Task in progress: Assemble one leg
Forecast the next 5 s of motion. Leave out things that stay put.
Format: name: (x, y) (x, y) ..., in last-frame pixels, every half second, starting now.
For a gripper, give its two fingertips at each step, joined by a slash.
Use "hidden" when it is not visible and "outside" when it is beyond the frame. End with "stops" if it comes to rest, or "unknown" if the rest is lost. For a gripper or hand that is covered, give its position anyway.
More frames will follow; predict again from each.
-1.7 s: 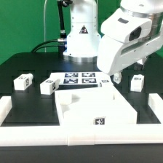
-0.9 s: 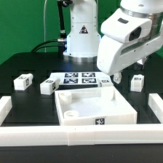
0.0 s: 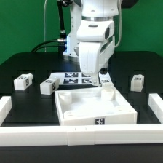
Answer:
white square tabletop: (93, 107) (93, 107) (93, 107) (93, 107) (93, 107) (93, 107) (92, 105) (90, 105) (106, 107) (121, 110) (116, 109)
robot gripper: (96, 86)/(103, 74) (97, 87)/(101, 75) (98, 88)/(98, 75) (96, 90)/(94, 78) (92, 95)/(89, 84) (90, 97)/(88, 89) (90, 95)/(90, 92) (90, 95)/(90, 93) (106, 98)/(106, 96) (123, 101)/(122, 98) (123, 102)/(123, 98)

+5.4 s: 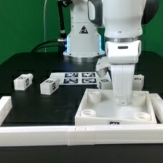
robot gripper: (123, 105)/(123, 94) (123, 103)/(123, 91) (122, 90)/(124, 78) (119, 86)/(126, 75) (112, 83)/(134, 77) (118, 80)/(147, 78) (122, 78)/(149, 79) (121, 78)/(148, 80) (122, 79)/(148, 80) (123, 79)/(149, 80) (124, 79)/(148, 81)

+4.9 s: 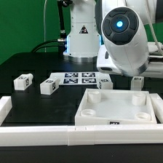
white table leg: (137, 83) (137, 83) (136, 82) (136, 80) (137, 74) (137, 74) (138, 74) (147, 67) (146, 67) (144, 67) (144, 70)
robot gripper: (123, 79)/(149, 80) (126, 81)/(146, 82) (128, 82)/(144, 83) (130, 80)/(142, 81) (131, 74)/(144, 74) (131, 73)/(144, 73) (131, 73)/(145, 72) (139, 67)/(154, 65) (138, 67)/(153, 65) (136, 67)/(151, 65) (135, 71)/(151, 68)

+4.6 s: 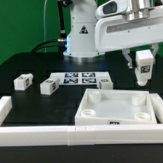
white square tabletop: (116, 109) (116, 109) (116, 109) (116, 109) (116, 109) (116, 109) (116, 109) (115, 108) (113, 108) stops
white table leg: (144, 67) (144, 71) (143, 74) (143, 78) (143, 85) (143, 91) (143, 92) (141, 95) (137, 100) stops
robot gripper: (135, 67)/(151, 65) (135, 71)/(151, 69) (134, 75)/(151, 73) (133, 79)/(151, 76) (133, 86)/(151, 84) (133, 91)/(151, 89) (133, 93)/(151, 91) (131, 96)/(150, 94) (126, 101)/(148, 99) (119, 102)/(152, 99) (119, 100)/(154, 96)

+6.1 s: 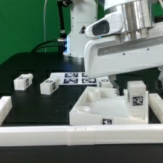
white square tabletop: (113, 108) (113, 108) (113, 108) (113, 108) (115, 108) (117, 108) (117, 108) (117, 108) (117, 108) (117, 109) (120, 109)
white table leg: (137, 100) (136, 100) (135, 100) (134, 100) (137, 100) (142, 100) (144, 100) (144, 100) (144, 100) (143, 100) (147, 100)
robot gripper: (122, 95)/(157, 89) (121, 97)/(150, 92) (122, 96)/(146, 93) (124, 95)/(143, 95) (129, 92)/(143, 98) (134, 91)/(147, 99) (128, 91)/(157, 101) (127, 98)/(161, 96) (130, 100)/(159, 95) (135, 100)/(154, 96) (137, 98)/(156, 99)

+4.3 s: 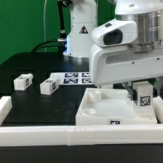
white square tabletop: (117, 108) (117, 109) (123, 109) stops
white table leg: (143, 100) (144, 100) (151, 100) (153, 101) (153, 101) (153, 101) (153, 101) (151, 101) (151, 101) stops
robot gripper: (134, 100)/(154, 96) (135, 99)/(155, 97) (141, 96)/(158, 101) (145, 94)/(156, 103) (138, 95)/(162, 105) (134, 98)/(162, 101) (135, 102)/(162, 96) (141, 101)/(162, 96) (142, 99)/(161, 100) (142, 97)/(162, 103) (143, 95)/(162, 106)

